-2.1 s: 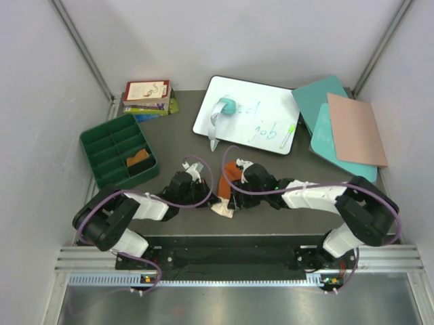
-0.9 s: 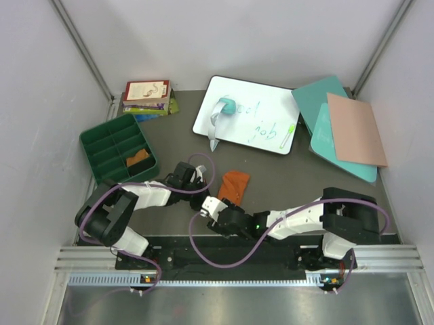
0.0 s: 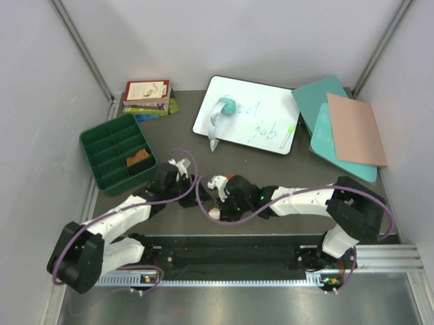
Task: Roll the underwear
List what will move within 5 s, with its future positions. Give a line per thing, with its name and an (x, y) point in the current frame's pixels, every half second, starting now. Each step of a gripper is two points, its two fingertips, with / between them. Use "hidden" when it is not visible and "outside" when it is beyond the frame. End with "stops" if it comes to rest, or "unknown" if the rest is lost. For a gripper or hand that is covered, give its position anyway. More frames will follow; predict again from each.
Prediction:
robot's left gripper: (203, 202)/(212, 199) (204, 201)/(213, 201) (212, 202)/(220, 202) (217, 201)/(219, 201) (219, 200)/(220, 200) (219, 200)/(221, 200) (216, 197)/(225, 196) (223, 195)/(223, 195) (223, 199)/(223, 199) (223, 201)/(223, 201) (212, 204)/(222, 202)
robot's right gripper: (221, 218)/(221, 217) (224, 212)/(224, 212) (226, 209)/(226, 209) (224, 205)/(230, 204) (237, 208)/(249, 207) (235, 202)/(240, 202) (237, 202)/(237, 202) (234, 199)/(243, 199) (225, 212)/(238, 200) (227, 215)/(234, 206) (225, 212)/(226, 212)

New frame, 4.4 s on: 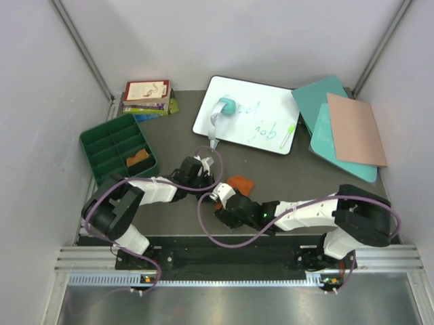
orange underwear with white waistband: (235, 195) (232, 198) (230, 201) stops
robot's left gripper: (223, 201)/(223, 201) (217, 203)/(225, 201) (205, 198)/(216, 197) (211, 205)/(220, 205) (217, 205)/(219, 205) (219, 204)/(220, 204) (221, 203)/(221, 203) (215, 201)/(222, 199) (220, 201)/(221, 200) stops
robot's right gripper: (225, 218)/(235, 206) (228, 210)/(228, 210) (225, 217)/(225, 217) (227, 212)/(228, 212) (228, 211)/(229, 211) (233, 205)/(244, 205) (234, 207)/(240, 208) (239, 207)/(239, 207) (238, 207)/(239, 207) (235, 203)/(247, 195) (227, 219)/(235, 205)

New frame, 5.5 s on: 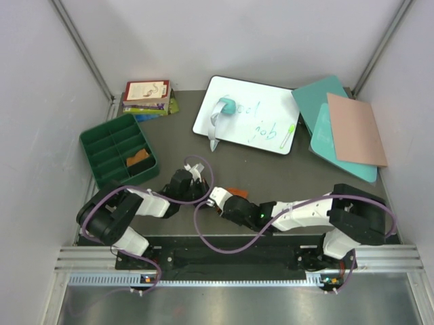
orange underwear with white waistband: (232, 202) (230, 204) (230, 205) (231, 205) (234, 203) (237, 201) (234, 193) (228, 177) (221, 161) (214, 154) (212, 156)
robot's left gripper: (222, 203)/(222, 203) (213, 201)/(218, 199) (212, 204)/(219, 204) (219, 205)/(222, 206) (227, 200)/(227, 200) (229, 200)/(229, 200) (230, 200)/(230, 200) (207, 178)/(222, 176) (196, 157)/(206, 155) (201, 156)/(209, 155) (205, 153)/(211, 152)
robot's right gripper: (231, 212)/(234, 207) (232, 211)/(232, 211) (230, 211)/(230, 211) (229, 211)/(229, 211) (229, 200)/(236, 197) (237, 192)/(247, 189) (235, 199)/(239, 197) (236, 191)/(236, 191) (223, 154)/(223, 154) (218, 152)/(218, 152) (215, 155)/(215, 155)

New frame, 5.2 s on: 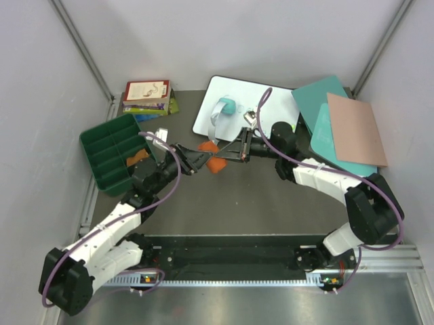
orange underwear with white waistband: (212, 156) (212, 159) (166, 142) (139, 161) (117, 176) (113, 179) stops
robot's left gripper: (208, 153)/(212, 152) (209, 155)/(210, 155) (159, 140)/(160, 138) (108, 160)/(108, 157) (111, 179)/(112, 177) (108, 183)/(108, 180) (106, 178)/(106, 175) (104, 180)/(106, 170) (103, 184)/(106, 170) (97, 183)/(100, 168) (99, 175)/(101, 168)
robot's right gripper: (215, 155)/(215, 155) (214, 155)/(217, 157) (242, 104)/(250, 108) (244, 99)/(254, 104) (241, 96)/(249, 101) (241, 95)/(249, 101) (241, 89)/(250, 95) (242, 101)/(251, 107) (241, 102)/(250, 108) (242, 103)/(250, 109) (245, 104)/(253, 109)

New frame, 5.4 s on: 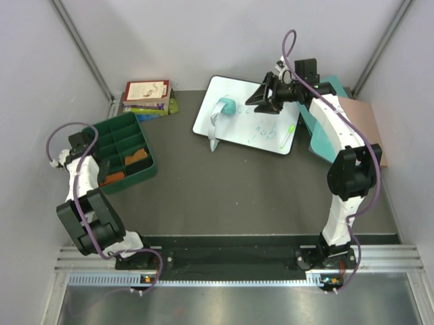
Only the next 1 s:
robot's left gripper: (103, 181)/(105, 175) (102, 184)/(107, 174) (77, 164)/(91, 141)
robot's right gripper: (246, 104)/(254, 110) (250, 103)/(259, 109) (278, 112)/(292, 115)

